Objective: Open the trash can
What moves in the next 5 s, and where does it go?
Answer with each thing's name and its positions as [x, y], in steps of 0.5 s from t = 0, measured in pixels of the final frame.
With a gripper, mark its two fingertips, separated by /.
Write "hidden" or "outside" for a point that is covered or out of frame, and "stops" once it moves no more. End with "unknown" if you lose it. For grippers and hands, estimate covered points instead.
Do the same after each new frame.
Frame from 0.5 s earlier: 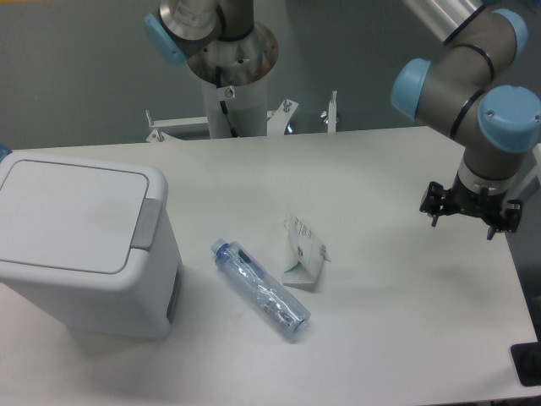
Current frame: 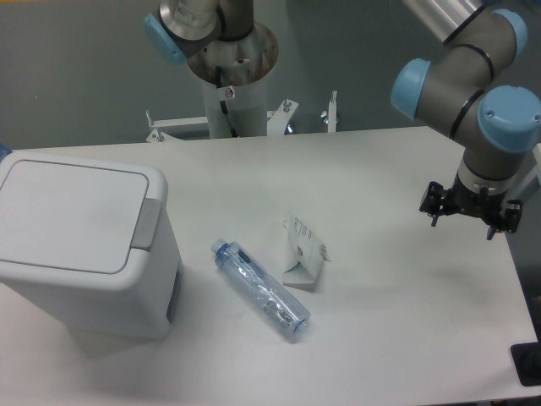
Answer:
white trash can lid: [69, 216] [69, 216] [69, 216] [69, 216] [69, 216] [69, 216] [69, 216] [69, 216] [69, 216] [69, 216] [56, 206]
gripper: [488, 235]/[436, 223] [492, 236]/[439, 224] [466, 246]/[414, 239] [453, 256]/[400, 262] [412, 270]/[351, 272] [331, 273]/[265, 271] [266, 241]/[201, 231] [248, 245]/[184, 234] [214, 238]/[152, 224] stops

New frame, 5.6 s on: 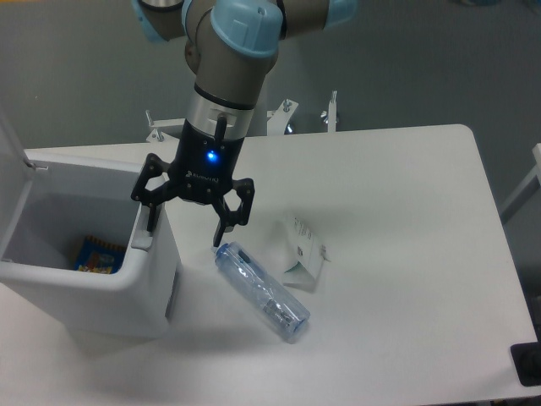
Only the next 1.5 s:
gripper: [214, 242]/[152, 229] [254, 245]/[189, 233] [414, 255]/[356, 249] [499, 248]/[442, 246]

